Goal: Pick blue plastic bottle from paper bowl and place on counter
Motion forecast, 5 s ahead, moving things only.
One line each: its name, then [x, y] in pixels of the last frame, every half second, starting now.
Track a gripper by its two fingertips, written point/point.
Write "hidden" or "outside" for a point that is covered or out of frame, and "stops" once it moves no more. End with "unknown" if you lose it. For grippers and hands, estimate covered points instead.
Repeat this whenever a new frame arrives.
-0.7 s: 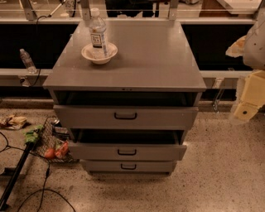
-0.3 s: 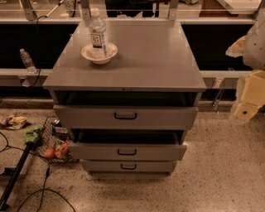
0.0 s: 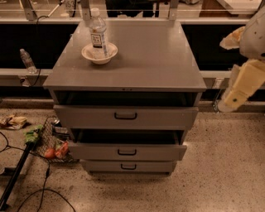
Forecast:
clear plastic bottle with white cap and label: [99, 36] [99, 36] [99, 36] [99, 36] [99, 36] [99, 36] [99, 36] [99, 36] [98, 36] [98, 34] [104, 28]
robot gripper with yellow fingers: [223, 108]/[222, 44] [184, 66]/[198, 17] [145, 41]/[167, 5] [118, 28]/[144, 1] [114, 27]/[142, 2] [104, 33]/[129, 10] [93, 38]/[117, 18] [84, 43]/[107, 25] [83, 42]/[101, 29] [86, 37]/[101, 29] [92, 29]/[107, 21]

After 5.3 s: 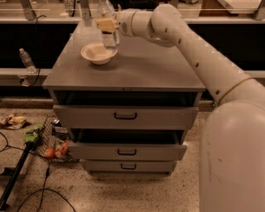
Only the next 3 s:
clear plastic bottle with white cap and label: [108, 24] [126, 23] [140, 33] [143, 40] [144, 43] stops
robot gripper with yellow fingers: [96, 23]/[111, 17] [114, 24]/[128, 18] [128, 33]/[142, 28] [132, 40]/[145, 34] [132, 43]/[147, 37] [125, 51]/[154, 37] [129, 53]/[160, 39]

